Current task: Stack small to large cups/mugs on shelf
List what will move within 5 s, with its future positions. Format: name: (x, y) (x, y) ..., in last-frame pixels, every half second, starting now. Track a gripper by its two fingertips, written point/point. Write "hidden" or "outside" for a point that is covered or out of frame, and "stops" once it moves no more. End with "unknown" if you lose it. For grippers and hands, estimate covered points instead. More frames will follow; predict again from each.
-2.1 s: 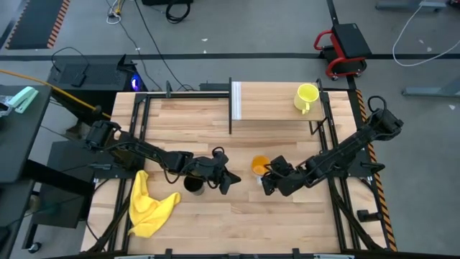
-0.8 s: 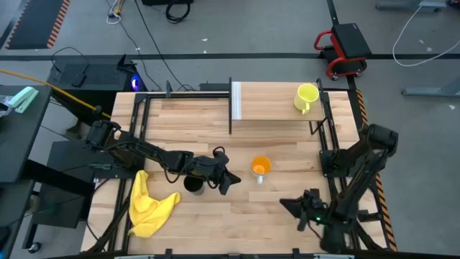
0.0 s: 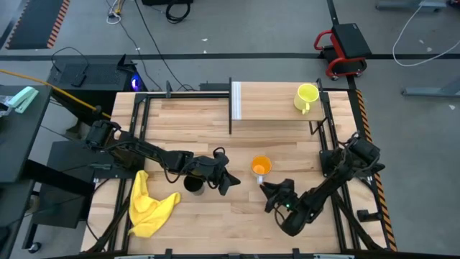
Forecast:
white mug with orange interior: (261, 168) (261, 165) (265, 165) (267, 168) (269, 172) (272, 159) (275, 142) (278, 125) (274, 110) (269, 103) (271, 101)
robot's right gripper: (261, 185)/(264, 183) (257, 181)/(260, 179) (257, 178)/(258, 177) (257, 178)/(258, 178) (260, 185)/(260, 185) (260, 184)/(261, 184) (262, 170)/(263, 169) (268, 141)/(268, 140) (263, 121)/(264, 120) (257, 113)/(257, 113) (258, 111)/(258, 111)

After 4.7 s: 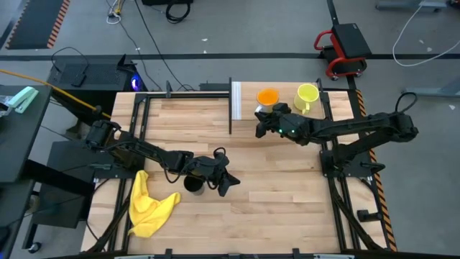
white mug with orange interior: (267, 101) (274, 101) (276, 99) (277, 99) stops
robot's left gripper: (240, 182)/(240, 183) (240, 184)/(240, 184) (239, 184)/(240, 184) (239, 184)/(240, 184) (239, 184)/(239, 184) (239, 184)/(239, 184) (239, 183)/(240, 183) (240, 181)/(240, 181) (240, 181)/(240, 181) (240, 182)/(240, 182) (245, 171)/(245, 171)
robot's right gripper: (256, 113)/(257, 112) (261, 111)/(262, 111) (264, 110)/(265, 109) (264, 109)/(265, 109) (265, 108)/(266, 108) (264, 108)/(267, 108) (267, 107)/(271, 106) (269, 110)/(273, 109) (268, 110)/(273, 110) (269, 115)/(274, 114) (275, 112)/(278, 111)

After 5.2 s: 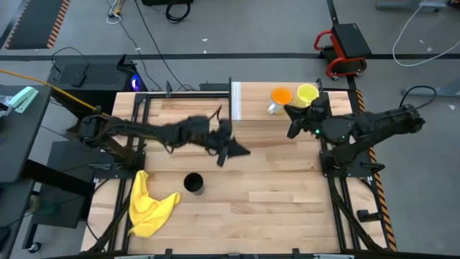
robot's left gripper: (250, 152)/(250, 152) (249, 98)/(250, 98) (263, 102)/(263, 102) (258, 105)/(259, 105) (259, 108)/(260, 108) (260, 109)/(260, 109) (260, 108)/(260, 109) (258, 110)/(259, 110) (247, 113)/(247, 114) (198, 129)/(198, 129) (183, 161)/(184, 163)
robot's right gripper: (284, 107)/(284, 106) (302, 100)/(303, 99) (301, 100)/(302, 100) (294, 104)/(294, 104) (294, 103)/(294, 103) (292, 97)/(292, 97) (293, 91)/(293, 91) (300, 99)/(300, 99) (294, 124)/(294, 124) (295, 142)/(296, 142) (299, 155)/(299, 154)

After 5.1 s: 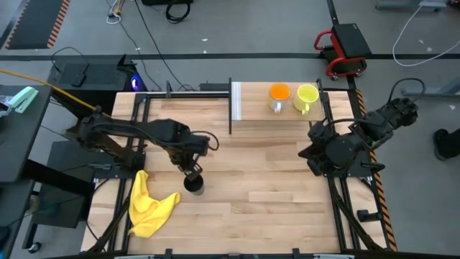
dark grey cup: (194, 184) (194, 184) (194, 184) (194, 184) (194, 185) (195, 185) (196, 186) (200, 184) (209, 164) (225, 129) (237, 113)
robot's left gripper: (185, 165)/(187, 168) (188, 168)/(193, 172) (190, 170)/(194, 173) (191, 171)/(194, 174) (191, 172)/(195, 176) (191, 174)/(195, 177) (193, 176)/(195, 179) (195, 177)/(195, 177) (200, 159)/(200, 159) (212, 118)/(212, 118) (223, 108)/(224, 108)
robot's right gripper: (299, 156)/(300, 155) (299, 165)/(300, 164) (295, 174)/(295, 173) (293, 176)/(293, 175) (292, 176)/(293, 175) (292, 176)/(292, 176) (292, 177)/(292, 176) (292, 177)/(292, 176) (291, 175)/(292, 175) (291, 174)/(292, 174) (299, 160)/(299, 160)

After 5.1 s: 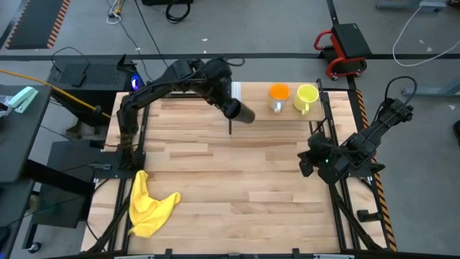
dark grey cup: (239, 112) (243, 100) (245, 95) (248, 96) stops
robot's left gripper: (227, 104)/(227, 104) (231, 96)/(231, 96) (233, 92)/(233, 92) (236, 93)/(236, 93) (237, 93)/(237, 93) (236, 92)/(236, 92) (238, 92)/(238, 92) (239, 95)/(240, 95) stops
robot's right gripper: (299, 156)/(299, 156) (304, 132)/(305, 132) (294, 123)/(294, 123) (277, 99)/(277, 99) (257, 88)/(257, 88) (253, 96)/(253, 96) (258, 97)/(258, 97) (269, 99)/(269, 99) (260, 104)/(260, 104) stops

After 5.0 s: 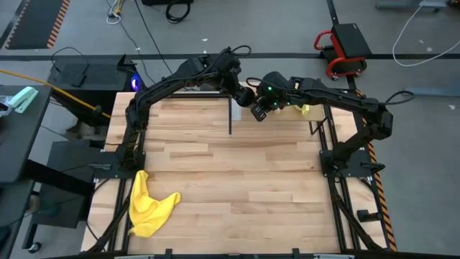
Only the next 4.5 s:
robot's left gripper: (241, 96)/(242, 96) (241, 96)/(242, 97) (241, 96)/(242, 96) (241, 95)/(242, 95) (242, 94)/(243, 94) (241, 94)/(243, 95) (241, 92)/(242, 93) (241, 91)/(244, 92) (242, 89)/(245, 91) (237, 83)/(242, 86)

